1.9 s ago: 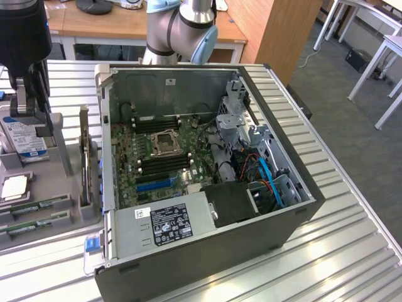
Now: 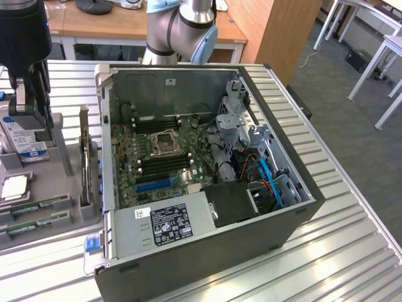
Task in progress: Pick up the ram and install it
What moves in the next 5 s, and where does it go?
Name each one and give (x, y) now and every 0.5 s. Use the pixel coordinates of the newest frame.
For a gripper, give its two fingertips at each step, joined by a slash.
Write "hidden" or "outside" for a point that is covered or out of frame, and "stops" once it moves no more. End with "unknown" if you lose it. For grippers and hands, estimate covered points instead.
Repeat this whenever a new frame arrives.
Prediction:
black two-finger gripper: (44, 140)/(45, 133) (45, 143)/(46, 136) (46, 145)/(47, 139) (47, 148)/(48, 142) (48, 151)/(49, 145) (49, 154)/(50, 148) (50, 158)/(51, 152) (51, 162)/(52, 155) (53, 164)/(53, 158) stops

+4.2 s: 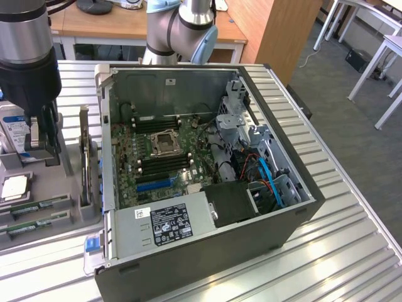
black two-finger gripper: (53, 165)/(53, 159) (53, 165)/(53, 159) (51, 165)/(52, 159) (48, 166)/(49, 159) (46, 166)/(46, 160) (46, 167)/(46, 161) (46, 168)/(46, 162) (46, 169)/(46, 163) (46, 171)/(47, 165) (47, 173)/(48, 167) (48, 175)/(49, 169)

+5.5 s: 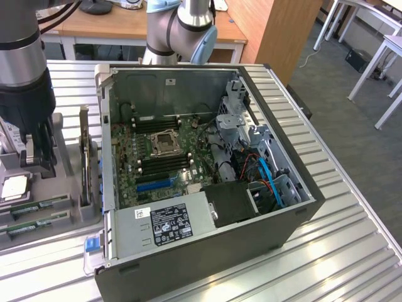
black two-finger gripper: (48, 177)/(49, 171) (49, 178)/(49, 172) (48, 179)/(49, 173) (47, 179)/(48, 173) (44, 180)/(45, 174) (43, 181)/(44, 175) (42, 186)/(43, 180) (41, 192)/(42, 186) (40, 196)/(41, 189) (40, 198)/(41, 192) (41, 201)/(42, 194)

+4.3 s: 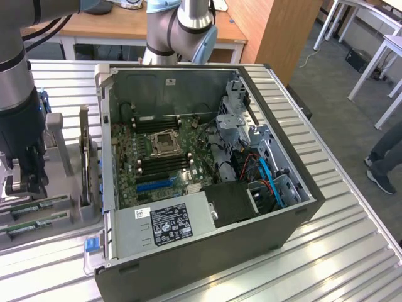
black two-finger gripper: (40, 198)/(40, 191) (41, 200)/(41, 193) (42, 202)/(42, 196) (43, 205)/(44, 198) (42, 206)/(43, 199) (39, 207)/(39, 200) (38, 208)/(38, 202) (37, 210)/(38, 204) (38, 212)/(39, 206) (39, 215)/(40, 209) (40, 217)/(41, 211)

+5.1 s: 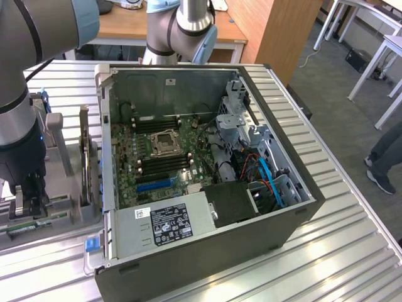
black two-finger gripper: (40, 218)/(41, 211) (41, 219)/(41, 212) (41, 219)/(42, 213) (41, 220)/(42, 214) (41, 221)/(42, 215) (41, 222)/(42, 216) (41, 223)/(42, 216) (41, 224)/(42, 217) stops

